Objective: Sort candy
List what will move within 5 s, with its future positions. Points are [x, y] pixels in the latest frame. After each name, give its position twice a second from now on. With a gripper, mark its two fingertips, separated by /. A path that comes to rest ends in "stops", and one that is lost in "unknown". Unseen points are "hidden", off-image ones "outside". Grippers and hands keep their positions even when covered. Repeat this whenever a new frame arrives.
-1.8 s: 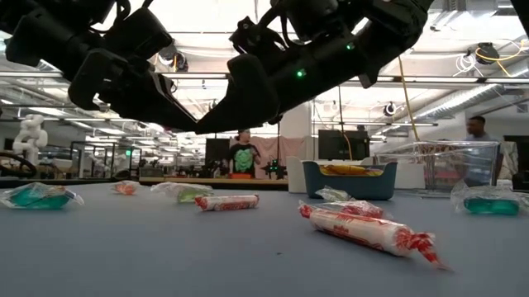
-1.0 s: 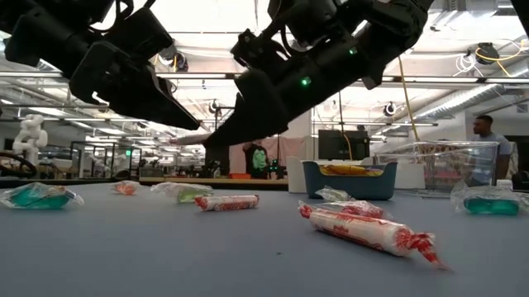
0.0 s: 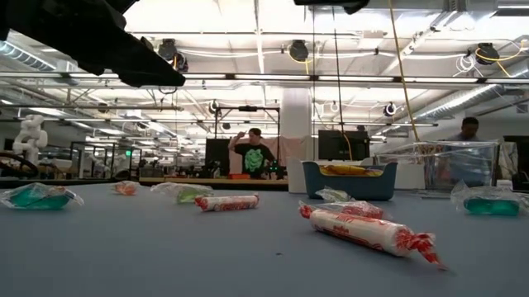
red and white candy roll: hidden hidden hidden hidden hidden hidden hidden hidden hidden [313, 111] [330, 144]
robot's left gripper: [183, 80]/[169, 70] [185, 78]/[171, 67] [184, 79]/[171, 67] [185, 80]/[172, 69] [188, 95]/[176, 87] [193, 86]/[182, 76] [194, 84]/[183, 73] [194, 83]/[183, 72] [194, 83]/[183, 72] [195, 83]/[183, 73] [200, 88]/[192, 79]
robot's right gripper: outside/[295, 0] outside outside outside outside outside outside [308, 17]/[310, 19] [308, 64]/[311, 64] [319, 115]/[321, 115] [336, 150]/[338, 151]

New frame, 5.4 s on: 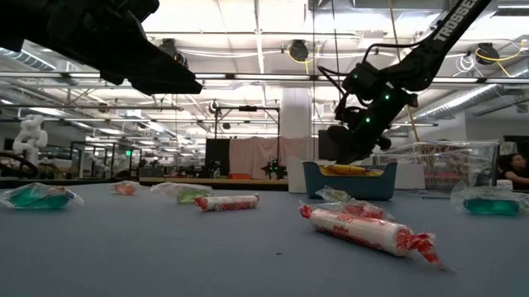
red and white candy roll: [227, 202] [227, 202] [227, 202] [227, 202] [231, 202] [242, 198] [236, 177] [232, 158] [229, 139] [230, 140] [268, 110]
robot's left gripper: [200, 88]/[192, 79] [200, 89]/[193, 78] [207, 98]/[202, 83] [238, 135]/[244, 134] [223, 209]/[231, 217] [219, 225]/[220, 228] [234, 160]/[235, 163] [240, 128]/[239, 131] [234, 138]/[233, 141] [232, 140]/[231, 144] [222, 114]/[217, 123]
robot's right gripper: [336, 166]/[339, 166] [333, 163]/[340, 163] [344, 108]/[350, 111] [364, 74]/[368, 79] [363, 127]/[367, 126] [332, 77]/[334, 81] [325, 94]/[324, 106] [232, 136]/[249, 132] [227, 158]/[238, 150] [234, 159]/[236, 157] [249, 167]/[250, 165]

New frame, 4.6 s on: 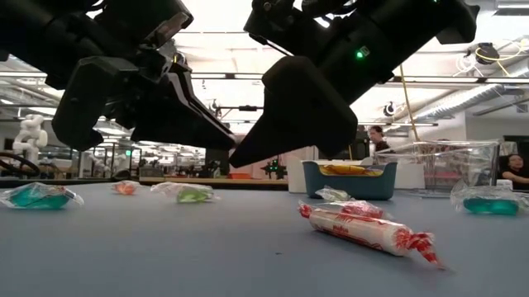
red and white candy roll: [230, 140] [277, 103] [306, 80] hidden hidden hidden hidden hidden hidden hidden [281, 83]
robot's left gripper: [232, 140]/[231, 143] [212, 93]/[202, 97] [139, 76]/[116, 67] [121, 104]/[103, 99] [122, 101]/[104, 94] [122, 101]/[104, 95] [122, 101]/[104, 95] [122, 101]/[104, 95] [104, 113]/[79, 105] outside outside
robot's right gripper: [235, 159]/[236, 158] [273, 164]/[273, 163] [329, 38]/[328, 38] outside [326, 2]/outside [326, 4]/outside outside outside outside [291, 21]/[293, 23] [287, 69]/[290, 67]

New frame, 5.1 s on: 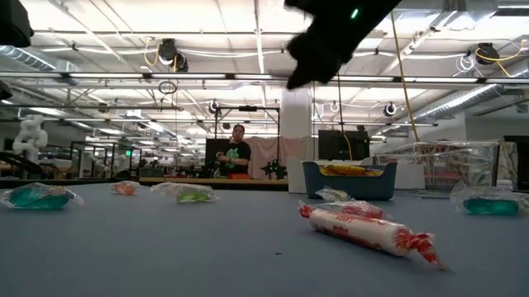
red and white candy roll: [281, 83] [303, 131] [310, 148] [315, 158] hidden hidden hidden hidden hidden hidden hidden
robot's right gripper: [290, 87]/[292, 85] [309, 138]/[310, 137] [318, 154]/[320, 153] [322, 168]/[324, 167] [320, 151]/[325, 149] [305, 90]/[311, 93] [311, 71]/[316, 77] [308, 70]/[313, 76] [302, 65]/[307, 71] [300, 62]/[305, 69] [272, 27]/[279, 40]

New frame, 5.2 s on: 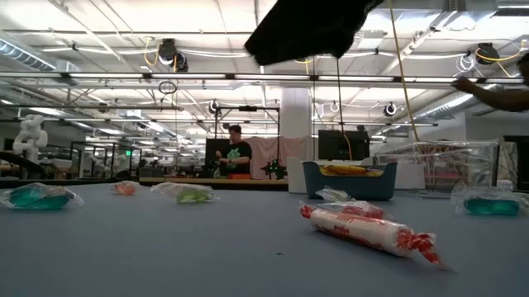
red and white candy roll: hidden hidden hidden hidden hidden hidden [117, 53] [150, 67] [156, 73] [156, 72] [173, 82]
robot's left gripper: outside outside outside outside outside [32, 139]/[23, 141] [134, 49]/[127, 43] [177, 80]/[174, 75] [182, 81]/[179, 76] [183, 77]/[181, 72] [182, 75]/[171, 55]
robot's right gripper: [249, 51]/[257, 62] [196, 41]/[206, 59] [196, 39]/[206, 58] [196, 40]/[206, 58] [195, 38]/[205, 57] [177, 1]/[188, 22] [181, 27]/[195, 36] [188, 64]/[194, 66] [193, 76]/[195, 77] [193, 76]/[194, 76] [196, 80]/[197, 80]

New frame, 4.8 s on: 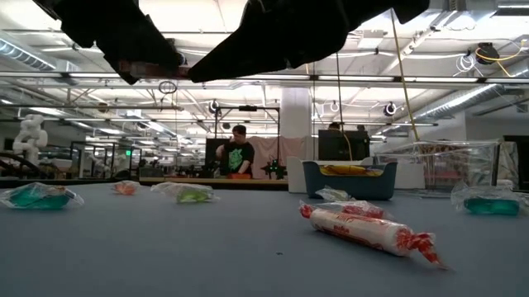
red and white candy roll: [155, 71] [199, 97] hidden hidden hidden hidden hidden hidden hidden hidden hidden
robot's left gripper: [183, 73]/[178, 63] [180, 64]/[164, 38] [158, 51]/[133, 19] [161, 58]/[143, 31] [162, 58]/[146, 32] stops
robot's right gripper: [194, 76]/[195, 76] [235, 92]/[234, 92] outside outside outside outside outside outside outside outside outside

